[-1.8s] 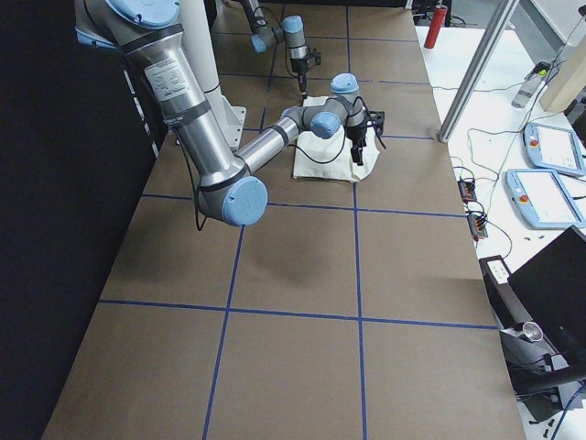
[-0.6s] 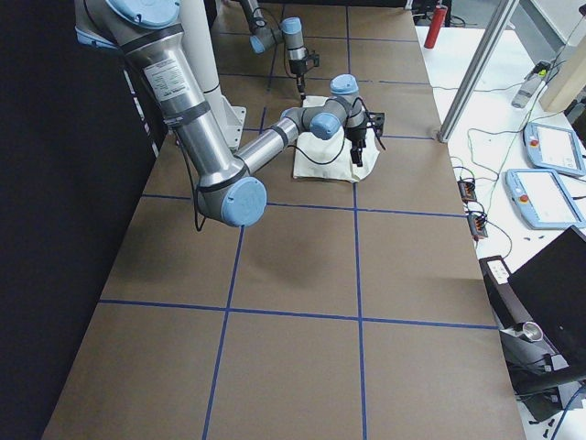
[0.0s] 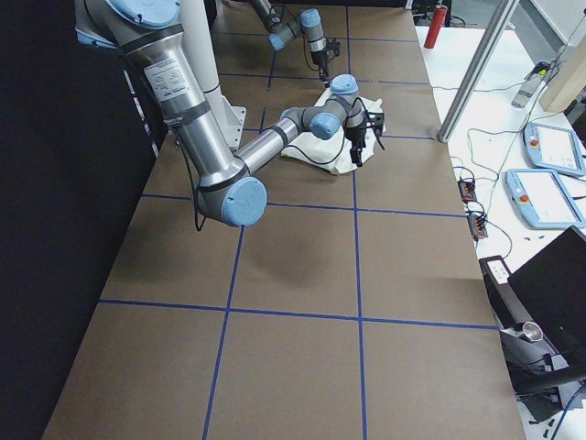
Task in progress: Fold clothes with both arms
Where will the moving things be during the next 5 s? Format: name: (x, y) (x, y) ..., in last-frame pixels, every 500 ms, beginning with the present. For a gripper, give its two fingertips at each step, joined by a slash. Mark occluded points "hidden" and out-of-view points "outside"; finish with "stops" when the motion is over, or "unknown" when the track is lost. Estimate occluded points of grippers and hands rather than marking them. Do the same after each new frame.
cream white shirt: (335, 132) (348, 124) (360, 116) (361, 117) (363, 118) (363, 118) (363, 118) (363, 118) (358, 121) (353, 124) (348, 127)
robot's left gripper: (328, 88)/(328, 88) (369, 86)/(369, 86) (393, 84)/(393, 84) (392, 72)/(391, 79) (385, 64)/(383, 73) stops
robot's right gripper: (363, 148)/(360, 166) (363, 148)/(360, 166) (362, 146)/(359, 164) (356, 138)/(351, 155) (354, 135)/(347, 147) (348, 140)/(343, 150) (345, 142)/(340, 151) (343, 144)/(341, 149) (343, 143)/(342, 143) (329, 141)/(329, 141) (313, 145)/(313, 145)

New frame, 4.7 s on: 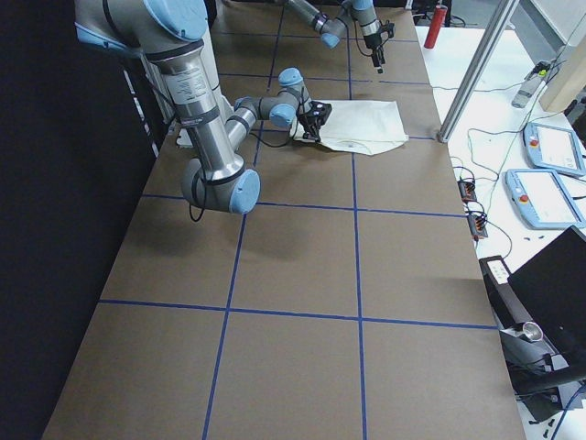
cream white shirt: (351, 126) (347, 128) (342, 131) stops
robot's left gripper: (383, 65)/(381, 74) (383, 65)/(381, 74) (383, 65)/(381, 74) (383, 65)/(381, 74) (381, 65)/(379, 74) (370, 59)/(367, 67) (367, 55)/(361, 63) stops
robot's right gripper: (319, 141)/(319, 142) (312, 148)/(312, 148) (310, 142)/(307, 150) (300, 126)/(302, 142) (302, 119)/(306, 135) (301, 119)/(307, 133) (287, 131)/(295, 139) (284, 137)/(290, 143) (287, 138)/(288, 140) (288, 140)/(288, 140) (285, 150)/(285, 150)

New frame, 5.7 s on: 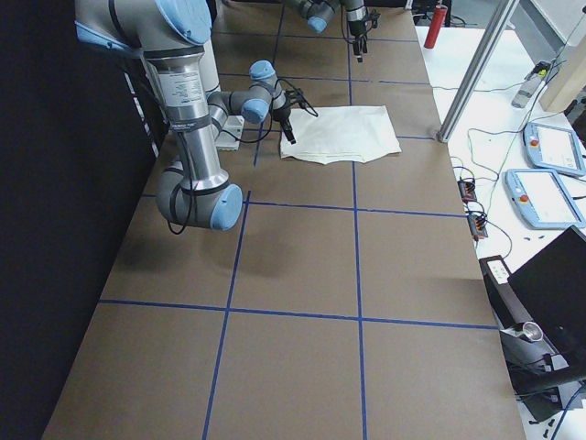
robot's left gripper: (365, 55)/(361, 63) (347, 57)/(345, 63) (318, 75)/(320, 78) (294, 96)/(298, 97) (284, 105)/(288, 108) (282, 107)/(286, 110) (285, 110)/(288, 113) (285, 112)/(288, 114) (287, 112)/(287, 113) stops
robot's right gripper: (290, 131)/(294, 143) (307, 117)/(305, 135) (313, 109)/(308, 130) (314, 108)/(308, 129) (315, 109)/(309, 130) (315, 110)/(309, 131) (315, 110)/(309, 131) (315, 110)/(309, 131) (315, 117)/(308, 137) (307, 138)/(300, 152) (299, 146)/(293, 158)

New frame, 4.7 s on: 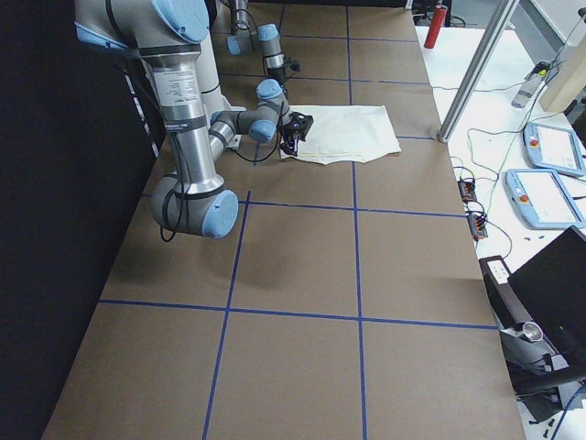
cream white shirt: (340, 134) (340, 134) (340, 134) (340, 134) (340, 133) (336, 132) (323, 128) (310, 124) (309, 125) (311, 127) (314, 129)
robot's left gripper: (286, 110)/(286, 110) (286, 109)/(286, 109) (286, 109)/(286, 109) (286, 109)/(286, 109) (286, 109)/(286, 109) (286, 109)/(286, 109) (284, 102)/(284, 102) (272, 69)/(272, 69) (278, 64)/(278, 64) (300, 74)/(300, 74) (315, 82)/(315, 82)
robot's right gripper: (303, 142)/(296, 155) (298, 148)/(292, 159) (297, 151)/(292, 160) (297, 151)/(292, 160) (298, 152)/(293, 161) (296, 153)/(296, 154) (296, 145)/(295, 145) (278, 119)/(278, 120) (281, 115)/(280, 116) (300, 118)/(299, 119) (318, 130)/(317, 131)

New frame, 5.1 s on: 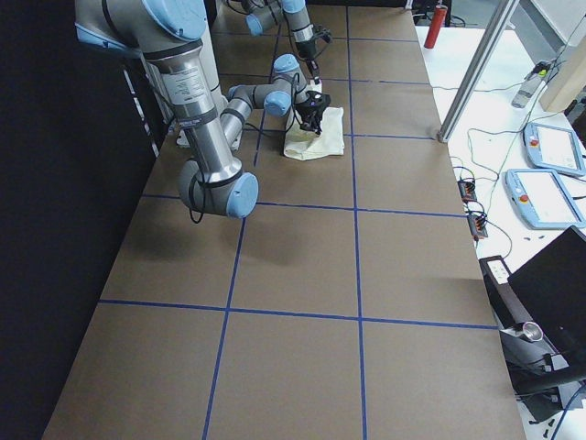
robot's left gripper: (318, 85)/(318, 85) (329, 97)/(329, 97) (330, 98)/(330, 98) (330, 99)/(330, 99) (335, 88)/(336, 95) (340, 79)/(340, 88) stops
robot's right gripper: (320, 133)/(319, 134) (328, 143)/(327, 143) (337, 146)/(337, 147) (342, 147)/(341, 148) (347, 129)/(342, 142) (332, 117)/(329, 133) (319, 129)/(320, 144) (319, 137)/(321, 150) (335, 135)/(336, 148) (362, 139)/(361, 151) (384, 137)/(382, 151)

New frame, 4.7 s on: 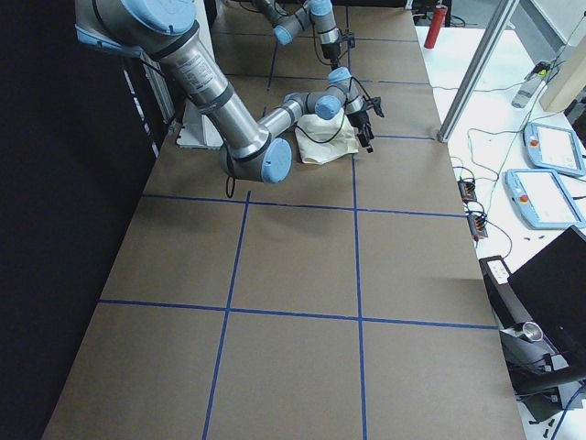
cream white shirt: (325, 133) (325, 133) (325, 133) (325, 133) (325, 133) (325, 133) (325, 133) (324, 132) (321, 127) (318, 123) (318, 123)
robot's left gripper: (340, 78)/(340, 87) (338, 80)/(338, 88) (326, 89)/(322, 93) (318, 98)/(309, 100) (319, 98)/(306, 101) (321, 102)/(309, 106) (316, 107)/(311, 108) (310, 105)/(310, 105) (299, 103)/(299, 103) (297, 100)/(297, 100) (299, 100)/(297, 96)
robot's right gripper: (373, 140)/(372, 152) (385, 133)/(383, 147) (383, 130)/(382, 145) (383, 129)/(382, 144) (383, 129)/(381, 145) (382, 132)/(380, 147) stops

